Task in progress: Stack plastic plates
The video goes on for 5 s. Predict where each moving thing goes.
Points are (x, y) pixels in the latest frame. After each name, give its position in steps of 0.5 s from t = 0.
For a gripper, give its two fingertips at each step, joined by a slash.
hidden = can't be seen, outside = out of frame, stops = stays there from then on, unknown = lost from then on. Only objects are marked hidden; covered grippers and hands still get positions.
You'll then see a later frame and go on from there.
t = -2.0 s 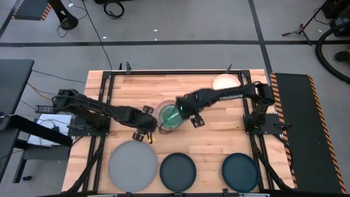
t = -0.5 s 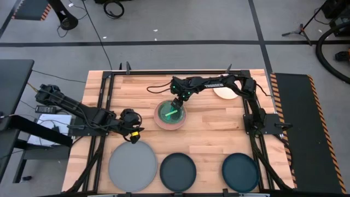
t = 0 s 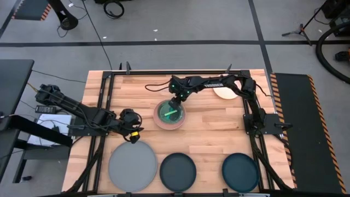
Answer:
green plate with bright stripe: (170, 112) (170, 112) (168, 116) (169, 116) (176, 108) (198, 87) (219, 73) (236, 77) (230, 84) (230, 88) (215, 84)
pink plate: (170, 115) (169, 115) (167, 119) (168, 118) (175, 111) (196, 88) (217, 73) (234, 76) (228, 83) (228, 86) (216, 84)
robot's left gripper: (141, 123)/(144, 128) (141, 123)/(143, 128) (141, 123)/(143, 128) (142, 108)/(143, 115) (139, 101)/(141, 107) (138, 100)/(140, 106) (142, 91)/(144, 98) (142, 83)/(145, 89) (142, 107)/(142, 114) (139, 111)/(139, 118) (140, 106)/(140, 113)
robot's right gripper: (174, 104)/(176, 102) (175, 105)/(178, 101) (174, 110)/(176, 107) (177, 110)/(178, 109) (182, 101)/(182, 100) (208, 75)/(208, 75) (230, 69)/(231, 69) (246, 87)/(246, 87) (236, 94)/(237, 95) (238, 95)/(239, 97) (230, 85)/(233, 91)

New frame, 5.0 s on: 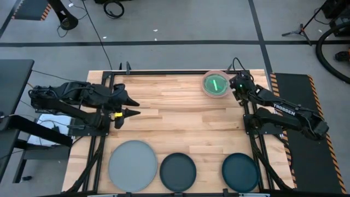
green plate with bright stripe: (215, 84) (215, 84) (215, 84) (215, 84) (215, 84) (215, 84) (215, 83) (215, 81) (210, 84) (197, 95) (183, 127)
pink plate: (216, 84) (216, 84) (216, 84) (216, 84) (216, 84) (216, 84) (216, 82) (217, 80) (212, 82) (198, 92) (181, 125)
robot's left gripper: (140, 106)/(140, 113) (141, 109)/(141, 116) (147, 105)/(145, 113) (151, 102)/(151, 109) (151, 100)/(151, 108) (151, 99)/(152, 106) (151, 98)/(152, 105) (151, 97)/(152, 104) (148, 96)/(150, 102) (152, 109)/(153, 116) (143, 138)/(143, 146)
robot's right gripper: (230, 85)/(233, 91) (224, 87)/(229, 89) (222, 102)/(225, 96) (222, 106)/(222, 99) (223, 100)/(222, 93) (223, 102)/(222, 95) (219, 103)/(219, 96) (215, 99)/(215, 95) (216, 98)/(216, 97) (205, 106)/(205, 105) (197, 138)/(196, 137)

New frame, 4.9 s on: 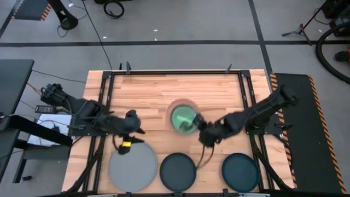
green plate with bright stripe: (184, 119) (178, 162) (181, 175) (173, 166) stops
pink plate: (183, 115) (176, 162) (179, 173) (173, 167) stops
robot's left gripper: (145, 134)/(144, 141) (141, 139)/(143, 146) (148, 141)/(151, 147) (149, 141)/(152, 148) (149, 143)/(151, 150) (149, 151)/(152, 158) (151, 160)/(154, 167) (149, 162)/(152, 169) (154, 164)/(156, 170) (155, 161)/(157, 167) (156, 160)/(158, 166)
robot's right gripper: (199, 129)/(198, 128) (196, 162)/(194, 162) (199, 171)/(197, 171) (192, 168)/(190, 168) (192, 171)/(188, 169) (197, 172)/(191, 169) (197, 180)/(191, 177) (194, 178)/(188, 174) (194, 175)/(188, 171) (201, 179)/(196, 176) (200, 178)/(195, 175)

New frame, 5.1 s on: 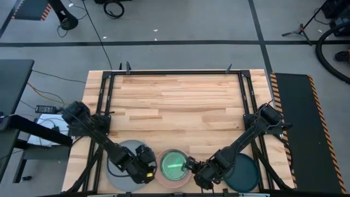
green plate with bright stripe: (174, 165) (174, 165) (174, 165) (174, 165) (174, 165) (171, 165) (170, 165) (178, 161) (208, 168) (229, 168) (232, 164)
pink plate: (173, 168) (173, 168) (173, 168) (173, 168) (173, 168) (172, 168) (172, 166) (180, 160) (213, 168) (232, 169) (234, 165)
robot's left gripper: (155, 162)/(157, 168) (156, 154)/(157, 160) (156, 151)/(158, 158) (157, 150)/(159, 156) (157, 151)/(159, 157) (156, 152)/(158, 159) (156, 154)/(157, 160) (154, 159)/(155, 166) (153, 160)/(154, 167) (155, 156)/(157, 163) (154, 157)/(156, 164)
robot's right gripper: (199, 177)/(194, 174) (194, 180)/(188, 175) (202, 184)/(190, 178) (196, 182)/(187, 176) (192, 185)/(185, 180) (188, 179)/(182, 175) (189, 176)/(186, 174) (192, 173)/(191, 171) (224, 186)/(222, 184) (239, 187)/(239, 185) (238, 191)/(238, 188)

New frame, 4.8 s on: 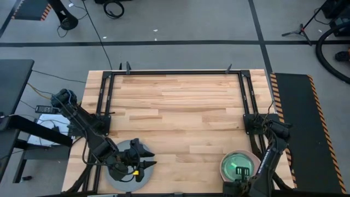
green plate with bright stripe: (238, 167) (223, 159) (207, 150) (191, 142) stops
pink plate: (240, 169) (224, 159) (208, 150) (192, 141) stops
robot's left gripper: (155, 156)/(157, 163) (154, 163)/(155, 169) (159, 164)/(159, 171) (159, 166)/(159, 174) (152, 175)/(152, 182) (157, 169)/(159, 176) (165, 157)/(168, 162) (168, 150)/(171, 154) (177, 144)/(180, 148) (176, 139)/(180, 144) (166, 131)/(174, 140)
robot's right gripper: (240, 191)/(240, 189) (229, 181)/(228, 180) (202, 166)/(202, 166) (194, 165)/(193, 159) (202, 163)/(203, 157) (203, 146)/(207, 136) (209, 140)/(215, 134) (215, 153)/(221, 148) (203, 145)/(209, 141) (202, 138)/(210, 134) (198, 136)/(208, 132)

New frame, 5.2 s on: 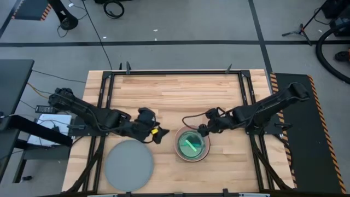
robot's left gripper: (161, 125)/(169, 131) (162, 119)/(172, 123) (155, 122)/(166, 125) (155, 127)/(166, 128) (155, 133)/(166, 136) (160, 143)/(170, 146) (164, 146)/(174, 149) (174, 150)/(183, 155) (161, 149)/(172, 154) (167, 155)/(176, 159) (166, 164)/(171, 169)
robot's right gripper: (197, 131)/(207, 127) (198, 128)/(208, 122) (204, 133)/(212, 127) (206, 142)/(214, 135) (205, 144)/(214, 138) (203, 142)/(212, 135) (210, 141)/(220, 135) (204, 144)/(214, 143) (206, 141)/(215, 141) (199, 135)/(208, 133) (197, 128)/(205, 125)

